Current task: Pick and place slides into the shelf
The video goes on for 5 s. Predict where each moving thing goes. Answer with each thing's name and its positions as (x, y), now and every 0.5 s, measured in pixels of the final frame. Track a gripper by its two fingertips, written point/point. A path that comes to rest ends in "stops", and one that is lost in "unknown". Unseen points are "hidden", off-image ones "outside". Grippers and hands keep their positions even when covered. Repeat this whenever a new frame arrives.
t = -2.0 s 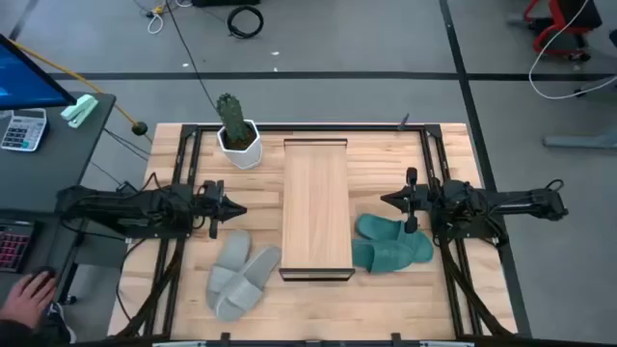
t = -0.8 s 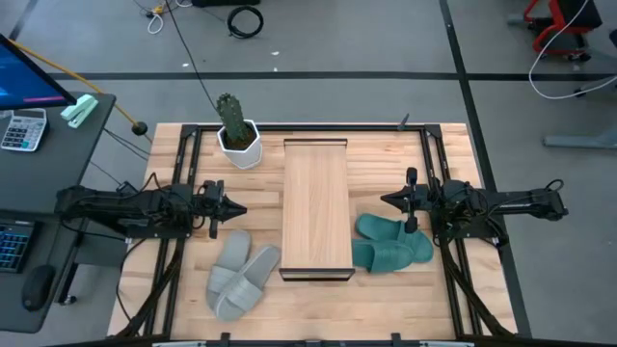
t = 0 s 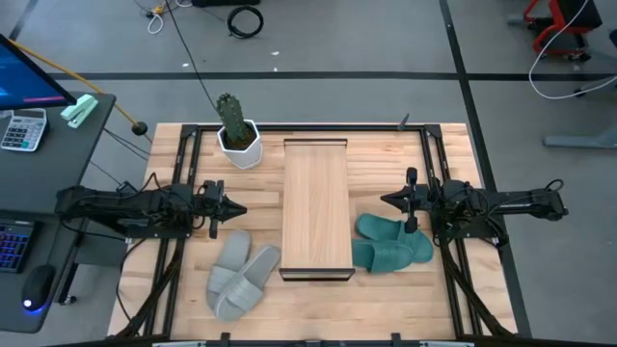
robot's left gripper: (247, 210)/(247, 212) (247, 210)/(247, 212) (247, 210)/(247, 212) (247, 210)/(247, 212) (247, 210)/(247, 212) (247, 210)/(247, 212) (247, 210)/(247, 211) (247, 209)/(247, 210) (244, 198)/(244, 198) (249, 212)/(248, 215) (243, 231)/(243, 237)

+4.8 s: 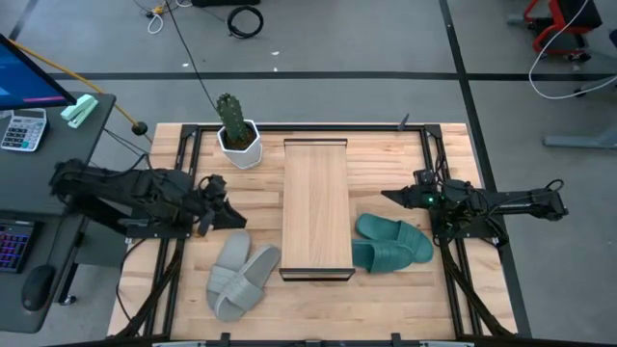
gray slide sandal: (248, 282) (248, 282) (248, 282) (248, 282) (248, 282) (248, 282) (243, 282) (238, 282) (242, 243) (263, 193) (280, 196)
robot's left gripper: (247, 223)/(245, 227) (239, 247)/(242, 254) (241, 257)/(248, 266) (244, 262)/(252, 272) (250, 259)/(257, 269) (254, 262)/(260, 270) (258, 267)/(261, 270) (247, 264)/(249, 266) (243, 228)/(246, 228) (246, 161)/(248, 160) (262, 183)/(264, 183)
robot's right gripper: (381, 193)/(381, 193) (381, 195)/(381, 195) (381, 197)/(380, 197) (381, 197)/(380, 197) (381, 197)/(380, 196) (381, 197)/(380, 197) (380, 197)/(380, 197) (380, 198)/(380, 198) (380, 199)/(380, 199) (380, 199)/(380, 199) (380, 206)/(380, 206)

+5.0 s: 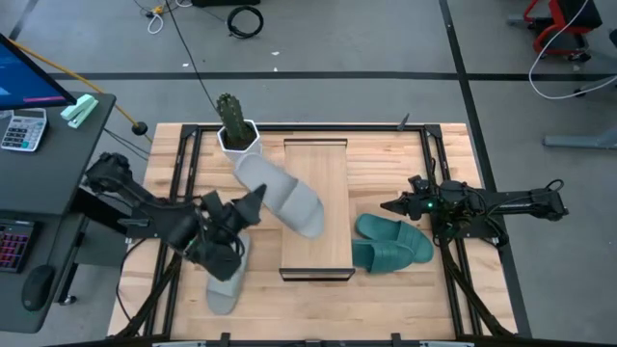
gray slide sandal: (280, 196) (285, 199) (294, 196) (313, 195) (354, 202) (366, 180) (362, 148) (339, 150) (311, 146) stops
robot's left gripper: (262, 183)/(264, 183) (268, 188)/(270, 188) (267, 184)/(269, 183) (304, 189)/(306, 190) (319, 195)/(321, 201) (343, 164)/(346, 167) (344, 139)/(347, 139) (320, 148)/(322, 146) (293, 148)/(294, 146) stops

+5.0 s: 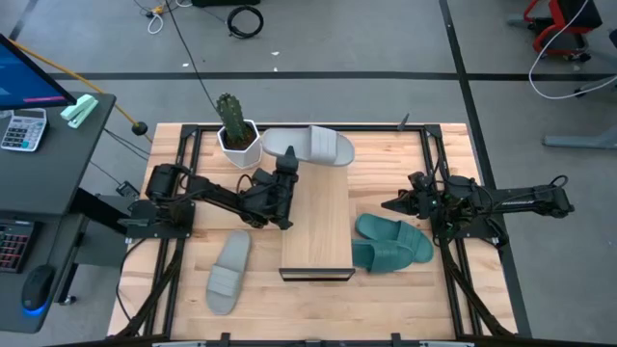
gray slide sandal: (308, 146) (309, 147) (287, 137) (264, 127) (282, 120) (308, 125) (308, 147) (306, 159) (307, 160) (306, 155) (308, 155)
robot's left gripper: (290, 150)/(291, 148) (289, 148)/(290, 145) (264, 134)/(266, 131) (239, 119)/(242, 117) (262, 107)/(265, 109) (304, 126)/(307, 124) (295, 157)/(296, 155) (287, 156)/(289, 153) (289, 157)/(290, 154) (288, 152)/(290, 149) (294, 154)/(296, 151)

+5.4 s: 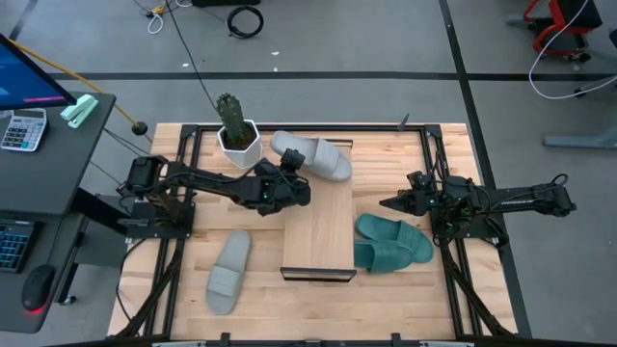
gray slide sandal: (311, 156) (316, 158) (320, 160) (322, 162) (323, 162) (325, 164) (325, 165) (326, 166) stops
robot's left gripper: (295, 154)/(296, 151) (299, 156)/(303, 148) (306, 160)/(310, 153) (307, 162)/(313, 153) (308, 164)/(317, 157) (308, 168)/(321, 165) (306, 170)/(319, 168) (301, 176)/(314, 174) (302, 175)/(314, 173) (304, 178)/(316, 175) (306, 185)/(318, 183)

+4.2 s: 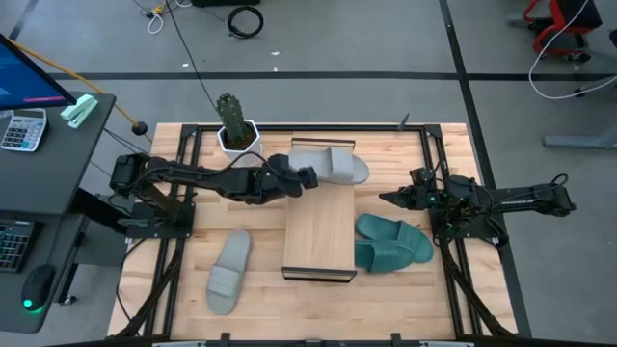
robot's left gripper: (304, 178)/(316, 175) (305, 181)/(317, 178) (306, 184)/(318, 182) (313, 188)/(324, 186) (315, 186)/(324, 184) (319, 191)/(328, 189) (312, 201)/(321, 201) (304, 195)/(312, 194) (299, 188)/(306, 187) (296, 185)/(302, 185) (292, 182)/(298, 182)
robot's right gripper: (380, 196)/(378, 196) (380, 196)/(378, 196) (380, 198)/(378, 198) (379, 200)/(377, 200) (376, 200)/(375, 199) (367, 195)/(369, 193) (363, 187)/(365, 185) stops

